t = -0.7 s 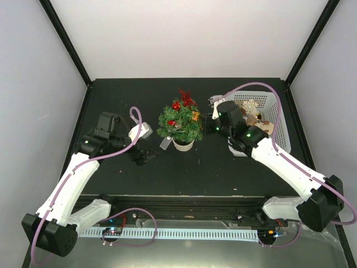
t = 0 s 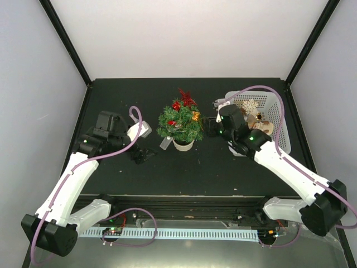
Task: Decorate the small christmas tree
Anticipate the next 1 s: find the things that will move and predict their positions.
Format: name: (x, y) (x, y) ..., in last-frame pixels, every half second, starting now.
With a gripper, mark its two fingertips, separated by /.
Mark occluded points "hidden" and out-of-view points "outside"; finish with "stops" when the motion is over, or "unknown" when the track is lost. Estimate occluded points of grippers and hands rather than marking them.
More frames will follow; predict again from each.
left gripper: (156, 151)/(158, 154) (140, 142)/(142, 155) (117, 151)/(132, 178)
right gripper: (202, 117)/(200, 120) (227, 126)/(218, 128) (267, 145)/(248, 160)

